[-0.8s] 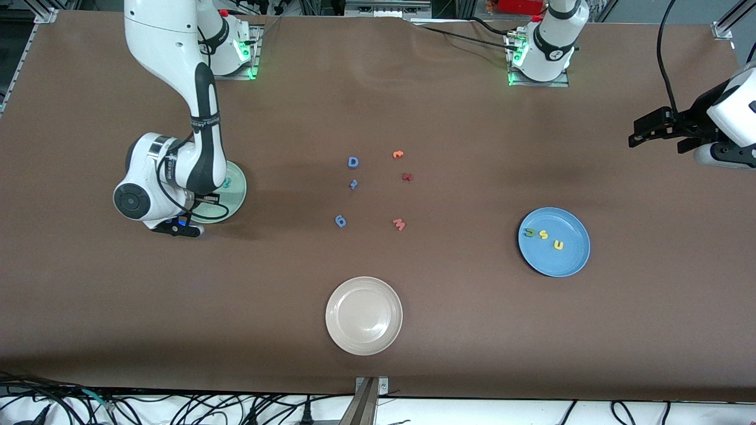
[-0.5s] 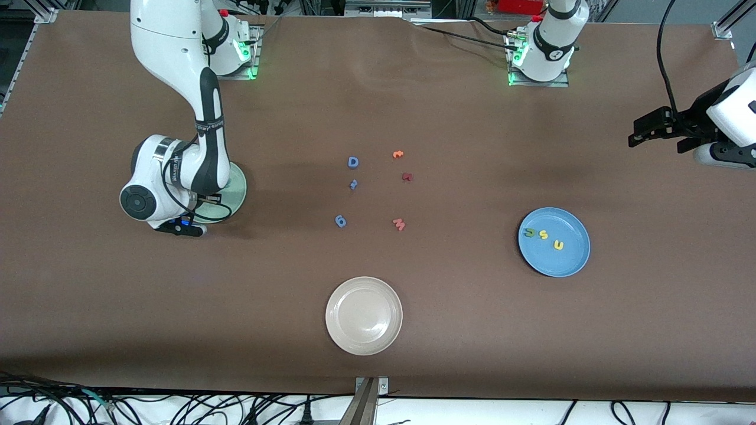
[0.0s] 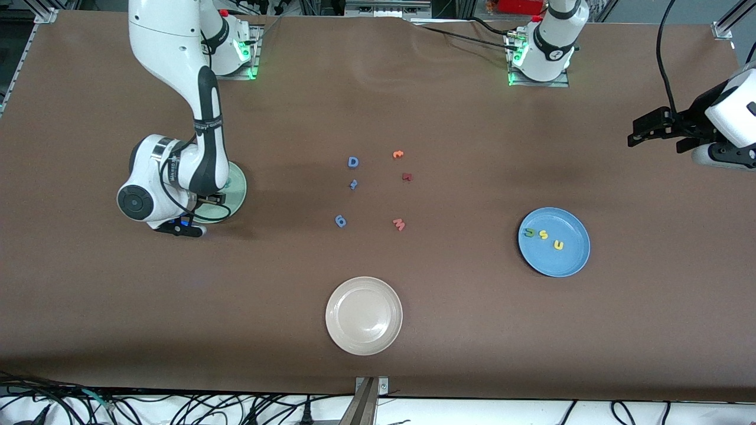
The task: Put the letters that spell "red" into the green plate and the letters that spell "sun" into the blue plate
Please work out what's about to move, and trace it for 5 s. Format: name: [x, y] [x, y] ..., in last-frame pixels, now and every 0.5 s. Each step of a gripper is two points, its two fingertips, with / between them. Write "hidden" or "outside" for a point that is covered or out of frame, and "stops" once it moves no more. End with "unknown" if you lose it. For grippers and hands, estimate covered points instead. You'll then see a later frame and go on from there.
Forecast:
robot's right gripper: [197, 192]/[219, 196] [161, 189]/[194, 195] [118, 180]/[156, 187] [123, 181]/[160, 187] [123, 182]/[161, 188] [116, 191]/[155, 195] [109, 190]/[147, 193] [92, 189]/[133, 190] [95, 191]/[137, 191] [99, 191]/[141, 191] [80, 191]/[122, 194]

